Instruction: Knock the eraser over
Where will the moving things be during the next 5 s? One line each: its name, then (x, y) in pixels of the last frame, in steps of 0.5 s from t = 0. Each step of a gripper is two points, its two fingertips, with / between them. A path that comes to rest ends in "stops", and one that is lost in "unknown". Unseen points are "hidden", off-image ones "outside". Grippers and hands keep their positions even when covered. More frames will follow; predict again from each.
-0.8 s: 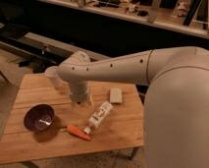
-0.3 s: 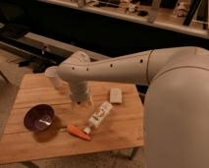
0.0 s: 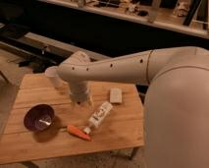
black eraser: (80, 93) (80, 93) (80, 93) (80, 93) (80, 93) (80, 93) (80, 93) (80, 93) (80, 93) (80, 93) (74, 95)
robot's right gripper: (73, 111)/(93, 109) (73, 111)/(93, 109) (73, 111)/(93, 109) (73, 111)/(93, 109) (73, 111)/(94, 109) (74, 102)/(93, 98) (76, 91)/(95, 89) (82, 86)/(99, 86) (86, 86)/(103, 87) (86, 90)/(102, 90) (77, 92)/(93, 91)

